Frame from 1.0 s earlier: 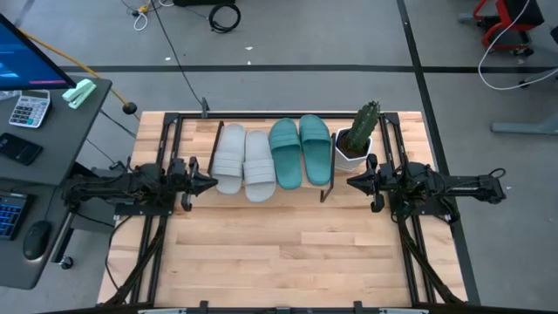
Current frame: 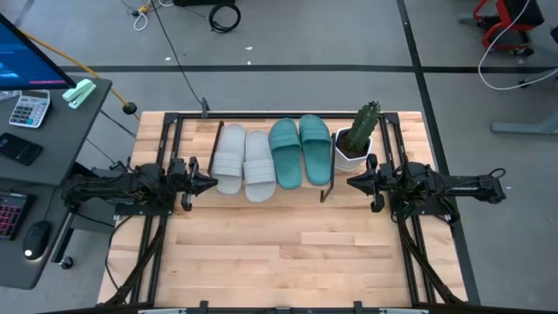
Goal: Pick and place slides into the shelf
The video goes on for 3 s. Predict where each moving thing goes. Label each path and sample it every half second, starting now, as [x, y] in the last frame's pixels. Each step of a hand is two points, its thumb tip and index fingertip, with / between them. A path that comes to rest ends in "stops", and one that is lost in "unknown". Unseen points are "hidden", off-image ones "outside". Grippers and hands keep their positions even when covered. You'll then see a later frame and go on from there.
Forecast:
human hand: outside outside outside outside [2, 254]/[13, 242] [9, 250]/[19, 237] [16, 246]/[25, 232]

